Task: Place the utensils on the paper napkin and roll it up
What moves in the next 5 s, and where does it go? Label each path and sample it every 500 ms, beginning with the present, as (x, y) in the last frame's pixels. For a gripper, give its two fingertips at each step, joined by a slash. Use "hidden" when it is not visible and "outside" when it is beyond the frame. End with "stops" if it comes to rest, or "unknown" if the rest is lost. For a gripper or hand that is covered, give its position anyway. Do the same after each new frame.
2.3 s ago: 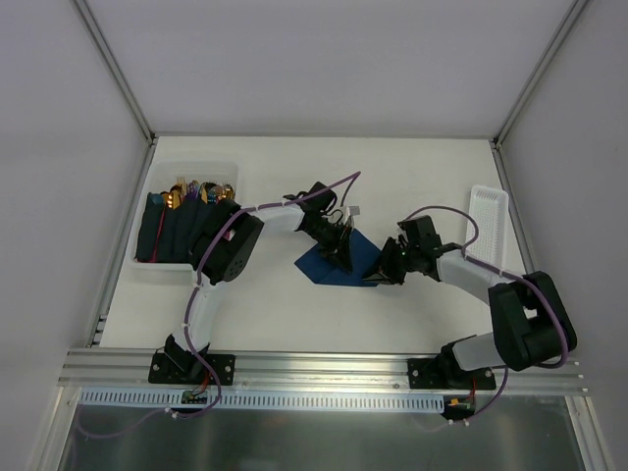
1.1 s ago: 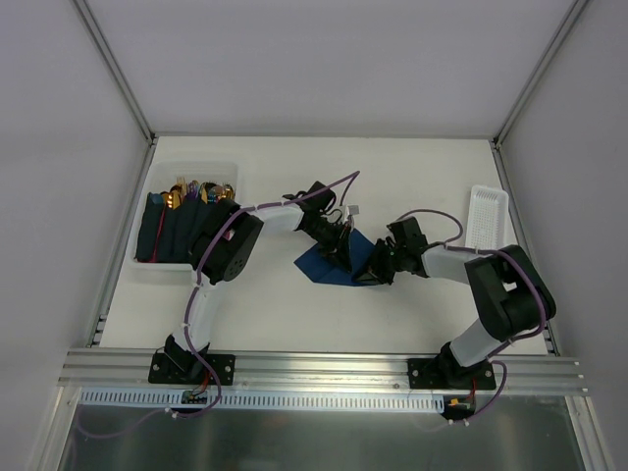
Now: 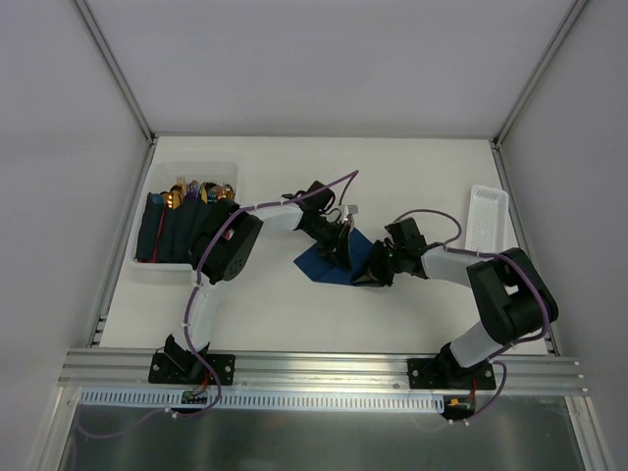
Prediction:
dark blue paper napkin: (343, 260) (343, 260) (343, 260) (342, 260) (341, 259) (339, 259) (340, 259) (338, 258) (333, 257) stops
robot's left gripper: (349, 269)/(351, 268) (349, 268)/(351, 268) (349, 268)/(351, 268) (349, 268)/(351, 268) (349, 268)/(351, 268) (349, 268)/(350, 267) (349, 267)/(350, 267) (348, 266)/(349, 266) (347, 265)/(348, 265) (345, 265)/(347, 264) (333, 264)/(336, 263)
robot's right gripper: (352, 280)/(355, 282) (373, 259)/(381, 264) (387, 270)/(399, 276) (373, 258)/(383, 265) (367, 255)/(376, 263) (363, 265)/(372, 273) (369, 264)/(376, 270) (366, 257)/(366, 257) (358, 257)/(358, 257) (353, 253)/(353, 253) (352, 252)/(352, 252)

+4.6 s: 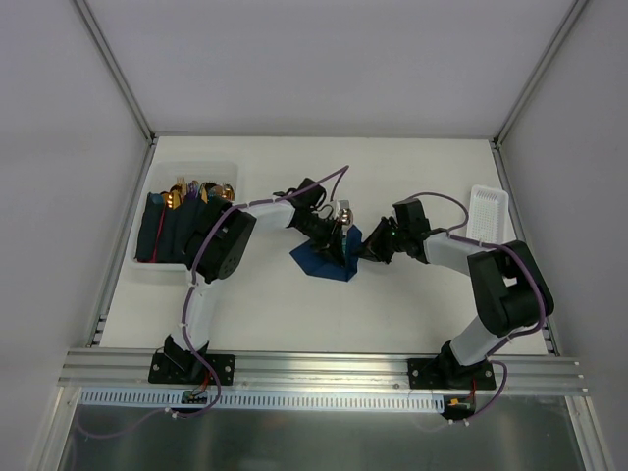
robot's left gripper: (343, 264)/(345, 264) (332, 265)/(334, 265) (331, 266)/(333, 266) (330, 267)/(332, 266) (316, 252)/(320, 251) (321, 224)/(325, 224) (327, 224)/(330, 223) (327, 227)/(329, 226) (317, 227)/(319, 225) (306, 216)/(308, 215) (315, 242)/(316, 241)
robot's right gripper: (353, 253)/(353, 253) (352, 252)/(352, 252) (342, 245)/(342, 245) (332, 248)/(332, 248) (329, 250)/(331, 252) (317, 239)/(328, 252) (315, 235)/(327, 251) (315, 236)/(326, 252) (312, 239)/(323, 254) (313, 241)/(322, 253) (315, 244)/(319, 250)

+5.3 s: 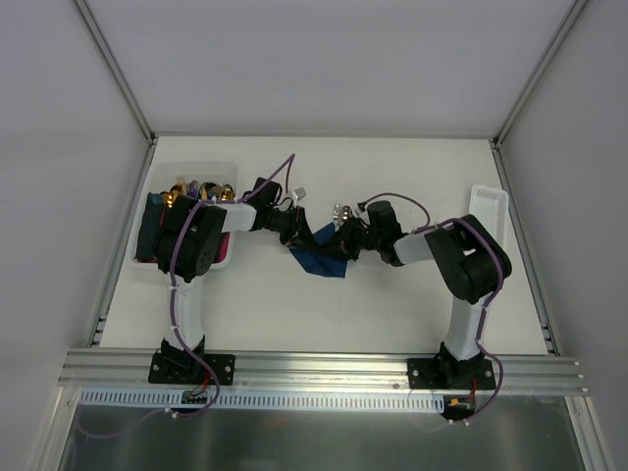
robot's left gripper: (319, 249)/(321, 248) (319, 250)/(321, 250) (317, 255)/(318, 255) (321, 250)/(323, 249) (325, 254)/(327, 254) (322, 256)/(324, 255) (322, 256)/(324, 255) (322, 256)/(324, 255) (322, 255)/(323, 255) (321, 250)/(324, 249) (334, 262)/(336, 261)
robot's right gripper: (317, 249)/(319, 251) (319, 250)/(320, 252) (327, 252)/(327, 253) (331, 263)/(331, 263) (330, 264)/(331, 264) (330, 238)/(330, 238) (337, 240)/(337, 240) (335, 252)/(335, 252) stops

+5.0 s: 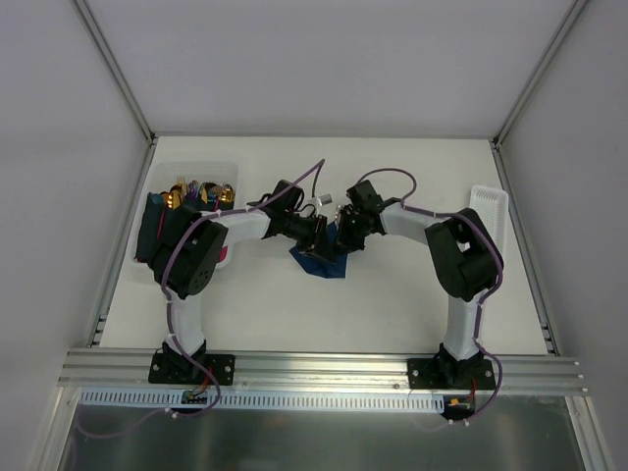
robot's left gripper: (334, 260)/(336, 260) (332, 265)/(334, 265) (328, 266)/(329, 265) (327, 266)/(328, 266) (326, 267)/(328, 267) (324, 269)/(325, 269) (321, 271)/(322, 271) (318, 270)/(319, 270) (318, 270)/(319, 270) (319, 253)/(320, 253) (322, 261)/(324, 261)
robot's right gripper: (332, 254)/(332, 254) (332, 254)/(332, 254) (332, 248)/(336, 250) (339, 244)/(340, 245) (338, 242)/(339, 242) (339, 241)/(339, 241) (342, 244)/(342, 244) (338, 238)/(338, 238) (334, 248)/(334, 248) stops

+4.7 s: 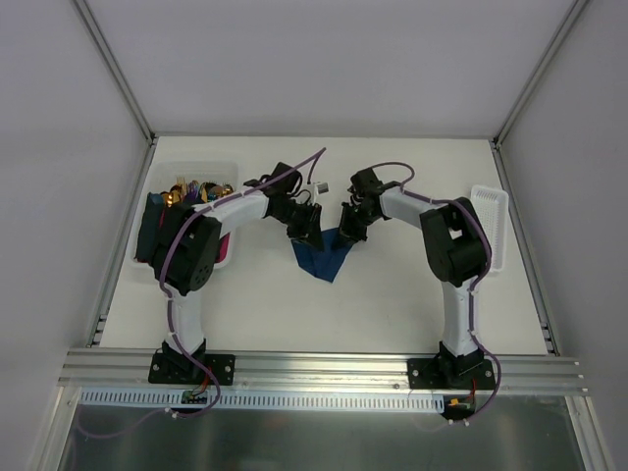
dark blue paper napkin: (324, 253) (328, 254) (332, 255) (335, 256) stops
robot's left gripper: (323, 250)/(325, 250) (323, 261)/(325, 261) (322, 258)/(324, 258) (325, 255)/(327, 255) (324, 261)/(326, 260) (325, 261)/(326, 260) (324, 260)/(326, 260) (324, 260)/(326, 260) (322, 252)/(326, 252) (307, 228)/(320, 231) (312, 236)/(323, 241)
robot's right gripper: (335, 248)/(335, 248) (338, 249)/(338, 249) (345, 254)/(345, 254) (345, 254)/(345, 254) (343, 248)/(348, 253) (353, 252)/(355, 255) (352, 245)/(353, 247) stops

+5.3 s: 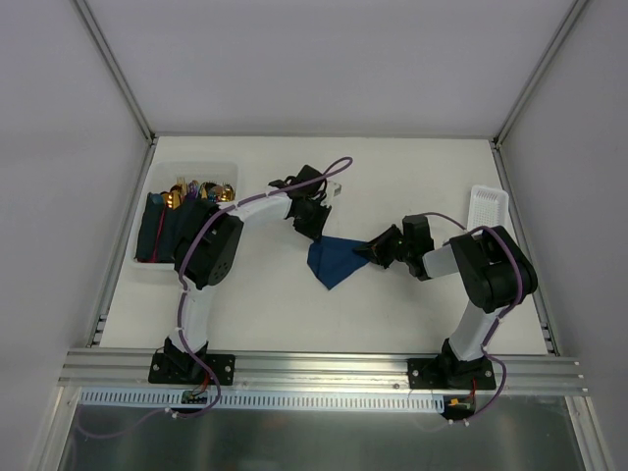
dark blue paper napkin: (339, 259) (343, 262) (347, 267) (347, 269) (348, 269) (348, 268) (346, 268) (346, 267) (346, 271) stops
robot's left gripper: (317, 240)/(319, 241) (341, 244)/(341, 244) (356, 262)/(356, 262) (357, 282)/(357, 282) (354, 282)/(355, 282) (354, 281)/(354, 281) (353, 280)/(354, 280) (352, 283)/(353, 283) (354, 288)/(354, 288) stops
robot's right gripper: (355, 249)/(355, 249) (356, 250)/(356, 250) (356, 251)/(356, 251) (357, 253)/(357, 253) (366, 253)/(368, 256) (369, 250)/(370, 251) (366, 253)/(366, 253) (365, 253)/(365, 253) (365, 253)/(365, 253) (370, 253)/(374, 258) (376, 245)/(378, 247)

